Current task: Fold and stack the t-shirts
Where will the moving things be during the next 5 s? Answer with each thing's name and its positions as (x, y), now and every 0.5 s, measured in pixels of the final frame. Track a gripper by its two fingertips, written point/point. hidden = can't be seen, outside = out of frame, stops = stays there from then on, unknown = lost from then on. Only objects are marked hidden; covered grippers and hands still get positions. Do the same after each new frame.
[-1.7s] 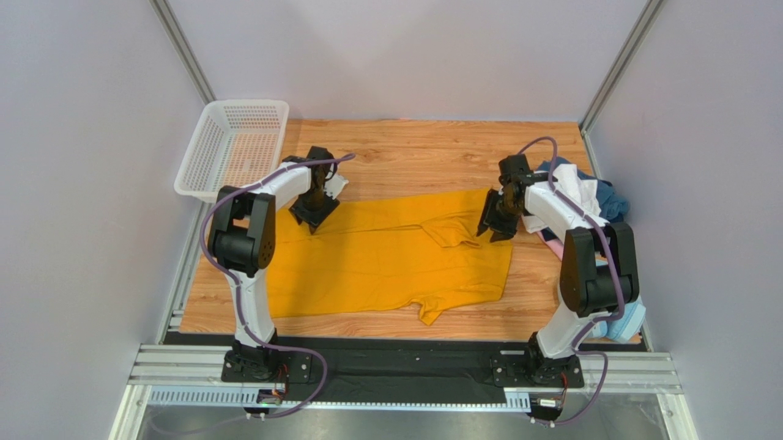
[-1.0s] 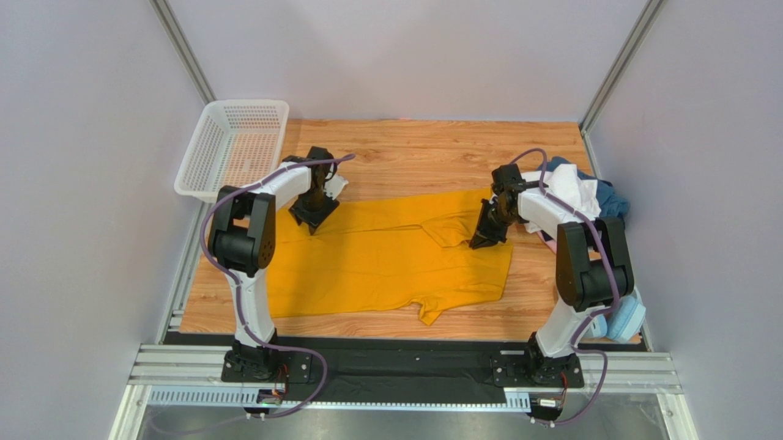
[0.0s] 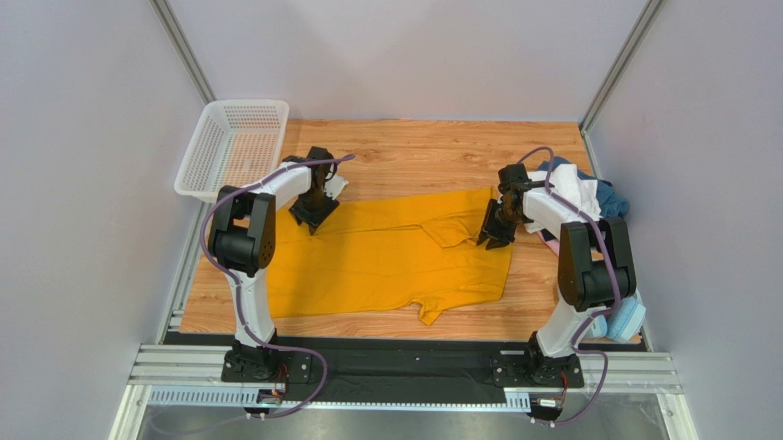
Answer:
robot's left gripper: (301, 225)/(312, 233) (301, 225)/(312, 233) (301, 225)/(312, 233) (301, 226)/(312, 234) (301, 226)/(312, 234) (301, 226)/(312, 234) (302, 226)/(312, 234) (301, 226)/(312, 234) (301, 226)/(312, 234) (290, 213)/(302, 221) (298, 193)/(310, 199)
robot's right gripper: (478, 244)/(486, 247) (479, 244)/(485, 246) (480, 242)/(481, 242) (483, 242)/(483, 242) (486, 241)/(486, 241) (465, 280)/(480, 286) (449, 214)/(460, 219) (437, 245)/(445, 251) (440, 237)/(448, 243) (440, 238)/(447, 245) (445, 214)/(452, 222)

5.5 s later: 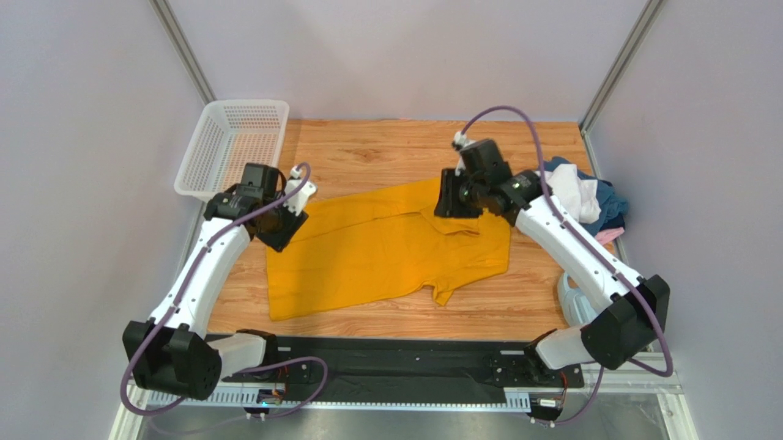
robot's left gripper: (275, 235)/(288, 245) (272, 299)/(282, 310) (265, 308)/(274, 320) (271, 301)/(280, 311) (274, 302)/(275, 303) (273, 291)/(273, 291) (255, 283)/(255, 283) (258, 269)/(258, 269) (265, 257)/(265, 257) (267, 247)/(267, 247) (243, 220)/(259, 239)
robot's right gripper: (438, 214)/(449, 214) (453, 291)/(464, 287) (443, 291)/(455, 286) (436, 299)/(446, 294) (437, 301)/(438, 300) (446, 303)/(446, 303) (460, 313)/(460, 313) (452, 276)/(452, 276) (449, 248)/(449, 248) (442, 227)/(442, 227) (444, 224)/(444, 224)

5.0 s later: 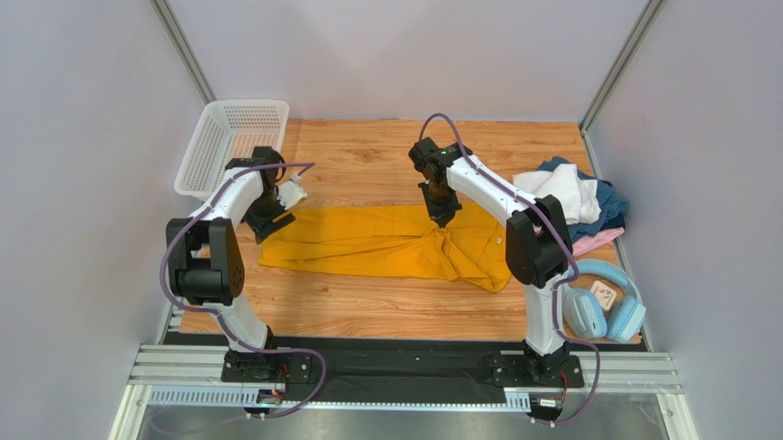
robot's left gripper: (244, 224)/(259, 243) (268, 265)/(280, 284) (272, 243)/(284, 261) (272, 248)/(285, 265) (272, 242)/(285, 257) (280, 241)/(292, 254) (288, 260)/(299, 271) (286, 264)/(296, 274) (287, 256)/(298, 267) (284, 251)/(295, 262) (275, 237)/(288, 248)
robot's right gripper: (444, 225)/(444, 225) (446, 221)/(446, 221) (445, 222)/(445, 222) (446, 223)/(446, 223) (446, 223)/(446, 223) (446, 223)/(446, 223) (446, 224)/(446, 224) (447, 223)/(447, 223) (446, 224)/(446, 224) (446, 223)/(446, 223) (442, 215)/(455, 214)

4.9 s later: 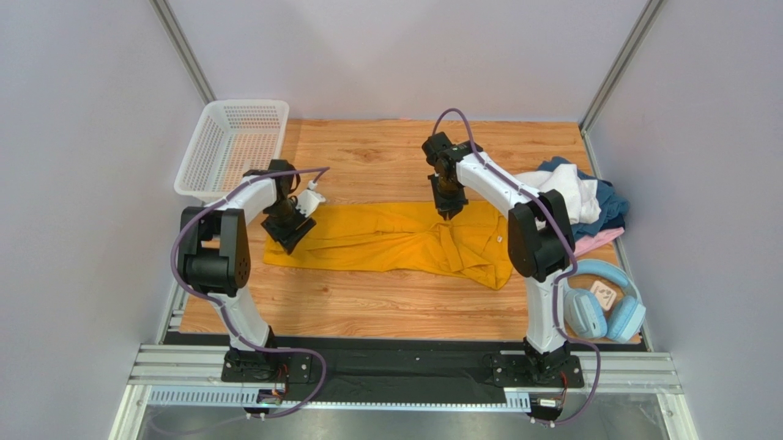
robot's left gripper: (278, 241)/(290, 253) (270, 212)/(284, 223) (287, 220)/(300, 233) (289, 245)/(300, 257) (287, 237)/(299, 250) (285, 237)/(297, 251) (279, 236)/(290, 249) (284, 236)/(295, 250) (293, 255)/(303, 268) (288, 256)/(298, 269) (287, 266)/(296, 279)
robot's right gripper: (447, 218)/(450, 217) (455, 214)/(473, 212) (455, 253)/(464, 252) (453, 254)/(460, 253) (454, 261)/(454, 261) (467, 201)/(467, 201) (491, 215)/(502, 212) (456, 215)/(465, 215) (446, 242)/(451, 242) (460, 242)/(465, 242) (460, 220)/(463, 221)

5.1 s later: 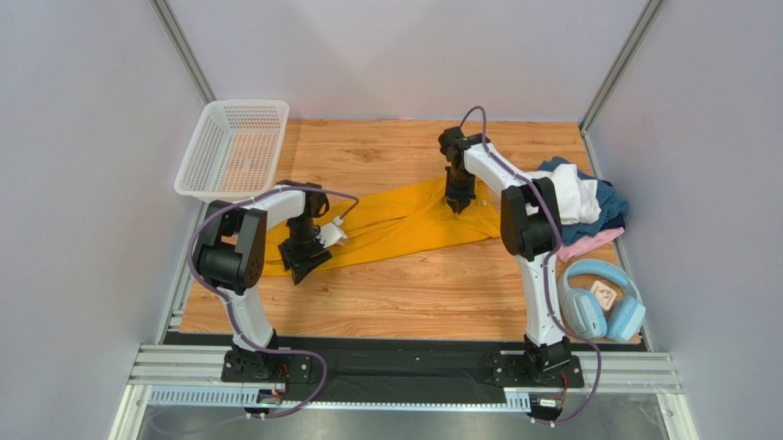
orange t-shirt: (385, 226) (381, 214) (380, 212) (380, 213) (382, 213) (388, 216) (405, 217) (413, 215) stops
robot's left gripper: (289, 271)/(297, 284) (333, 277)/(337, 290) (303, 195)/(313, 206) (285, 243)/(294, 254) (282, 246)/(291, 258) (321, 265)/(326, 277) (357, 277)/(360, 288) (400, 283)/(402, 293) (352, 308)/(355, 319) (367, 220)/(374, 230) (355, 212)/(363, 220)
robot's right gripper: (457, 211)/(460, 211) (446, 183)/(450, 184) (442, 155)/(448, 157) (436, 177)/(441, 178) (451, 200)/(455, 201) (465, 183)/(469, 185) (461, 168)/(465, 171) (452, 164)/(456, 167) (459, 143)/(464, 146) (431, 216)/(439, 217) (415, 286)/(429, 285)

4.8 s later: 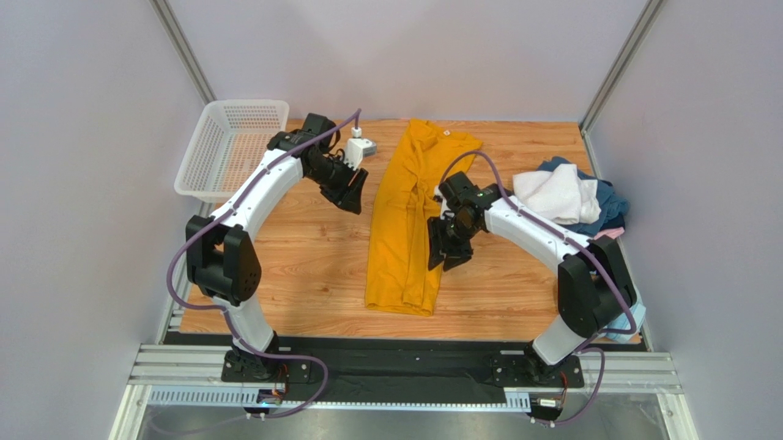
robot's left gripper: (352, 205)/(361, 212) (354, 217)/(362, 225) (352, 223)/(360, 230) (351, 227)/(359, 234) (350, 229)/(358, 236) (347, 229)/(355, 237) (346, 228)/(354, 236) (401, 248)/(405, 259) (397, 278)/(401, 288) (412, 281)/(415, 291) (403, 293)/(406, 302)
robot's right gripper: (429, 268)/(442, 269) (412, 298)/(425, 296) (410, 304)/(420, 304) (414, 308)/(420, 308) (413, 297)/(413, 297) (383, 298)/(390, 296) (400, 269)/(418, 267) (432, 172)/(442, 179) (429, 165)/(436, 172) stops

